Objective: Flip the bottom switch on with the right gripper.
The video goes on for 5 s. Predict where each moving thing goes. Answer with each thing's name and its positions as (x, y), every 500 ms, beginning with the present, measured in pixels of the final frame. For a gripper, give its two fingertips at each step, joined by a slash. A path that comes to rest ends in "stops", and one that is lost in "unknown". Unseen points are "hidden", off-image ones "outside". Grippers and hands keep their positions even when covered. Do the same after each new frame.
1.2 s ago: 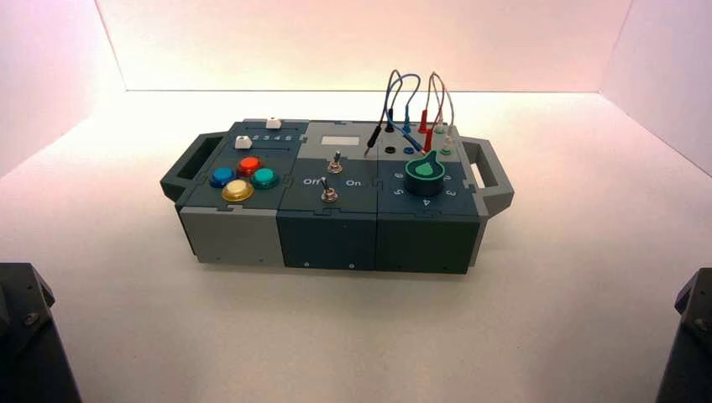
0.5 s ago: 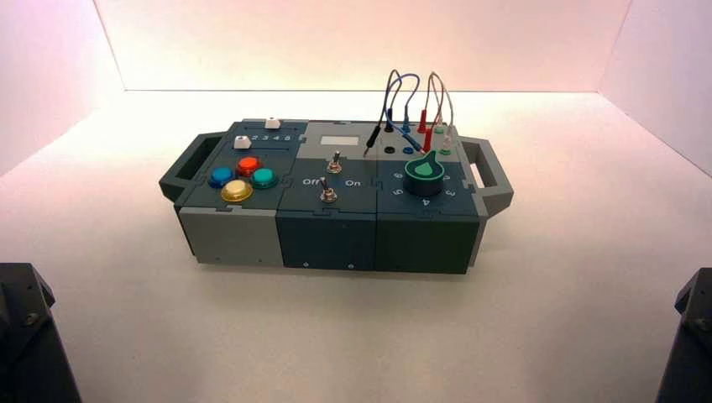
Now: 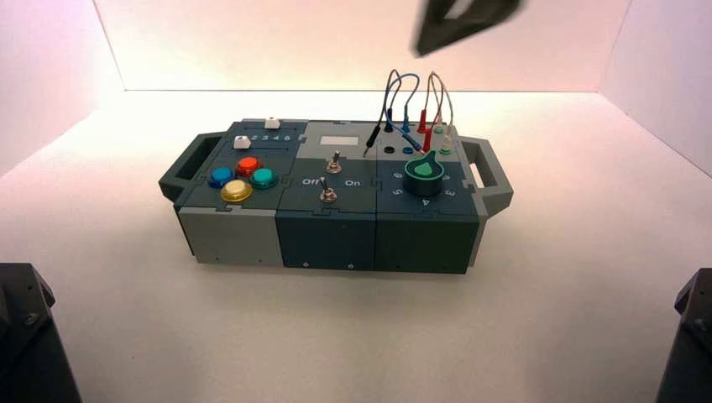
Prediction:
control box with handles: (336, 191) (336, 191) (336, 191) (336, 191) (336, 192) (337, 192) (338, 192) (339, 193) (339, 193) (342, 189) (347, 183)
metal toggle switch: (328, 191) (328, 191) (328, 191) (328, 191) (328, 191) (329, 191) (329, 191) (330, 191) (331, 191) (338, 186) (348, 178)
left gripper: outside outside (160, 86)/(167, 83) (191, 149)/(198, 147) (200, 161)/(207, 160) (204, 158)/(210, 156) (207, 154)/(213, 153) (209, 153)/(215, 152) (210, 153)/(217, 152) (212, 153)/(219, 152) (216, 153)/(223, 152)
right gripper: (414, 51)/(421, 57) (327, 118)/(333, 121) (276, 154)/(282, 155) (279, 148)/(285, 149) (285, 156)/(290, 158) (293, 172)/(298, 173) (301, 188)/(306, 189) (308, 192)/(314, 193) (316, 188)/(322, 189) (338, 176)/(343, 177) (369, 157)/(374, 158)

